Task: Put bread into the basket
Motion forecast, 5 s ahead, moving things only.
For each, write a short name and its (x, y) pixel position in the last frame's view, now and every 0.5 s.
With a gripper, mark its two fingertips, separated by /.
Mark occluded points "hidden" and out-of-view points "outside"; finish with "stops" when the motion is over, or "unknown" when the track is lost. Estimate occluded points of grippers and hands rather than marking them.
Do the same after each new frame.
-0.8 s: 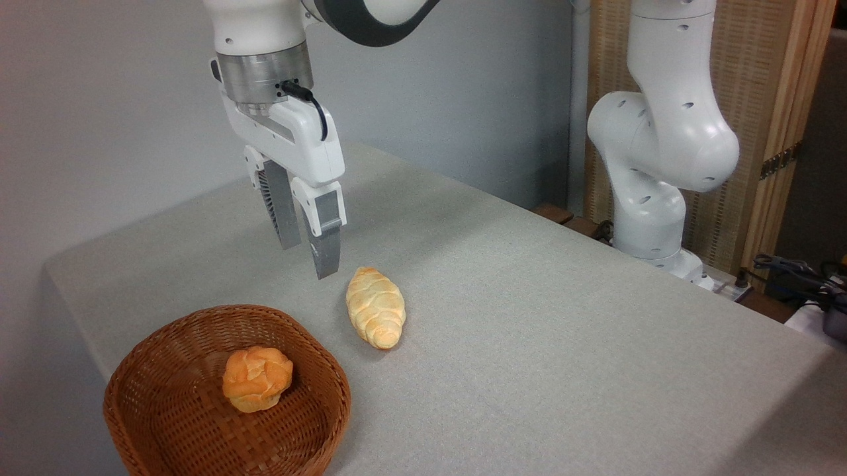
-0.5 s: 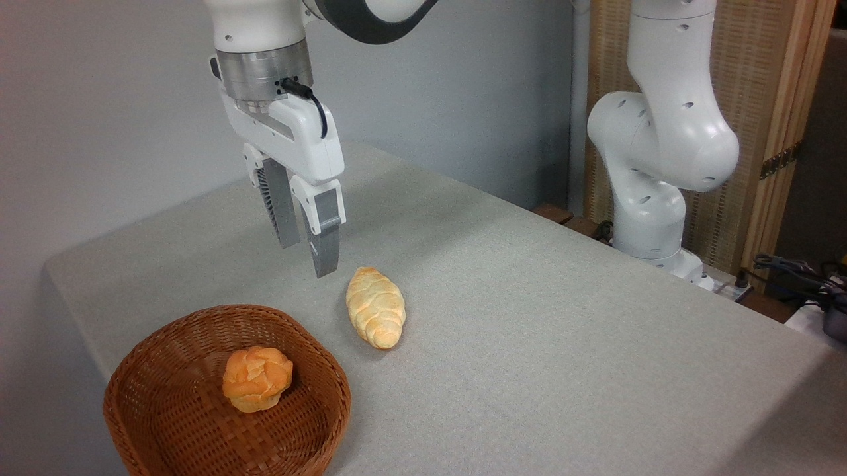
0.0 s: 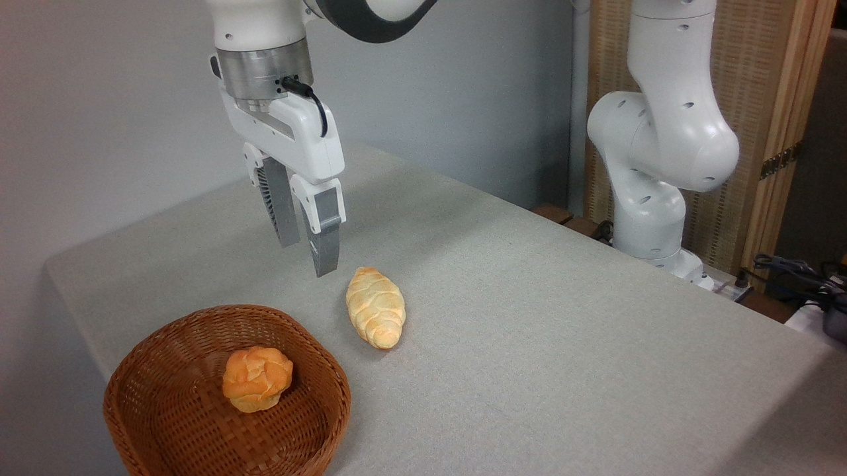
robot gripper with gray fingers: (326, 274)/(288, 245) (327, 274)/(290, 245) (335, 278)/(298, 250) (356, 295)/(327, 263) (367, 317)/(355, 280) (377, 341)/(385, 294) (380, 346)/(387, 299) (382, 352)/(390, 304) (384, 352)/(391, 307) (384, 334)/(390, 305) (383, 315)/(388, 297)

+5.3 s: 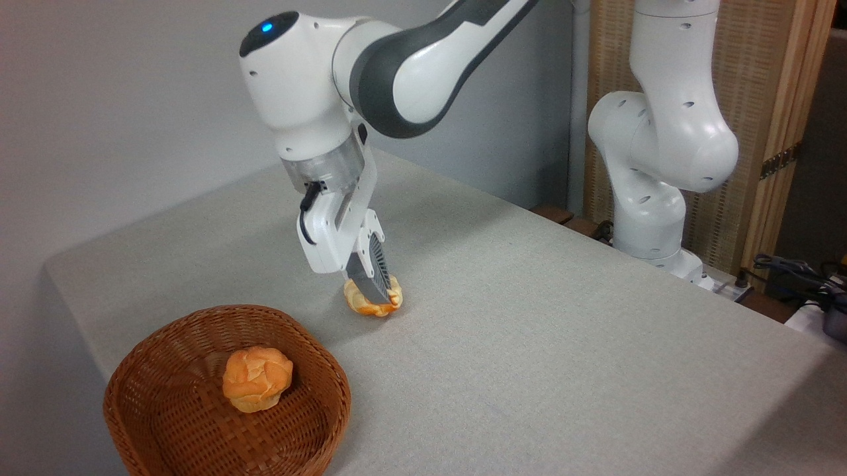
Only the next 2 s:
pale golden croissant: (373, 292) (351, 272) (310, 264) (278, 293) (257, 340)
robot gripper with gray fingers: (381, 304)/(385, 290) (361, 266)/(365, 253) (326, 256)/(329, 242) (296, 270)/(293, 251) (273, 294)/(263, 267)

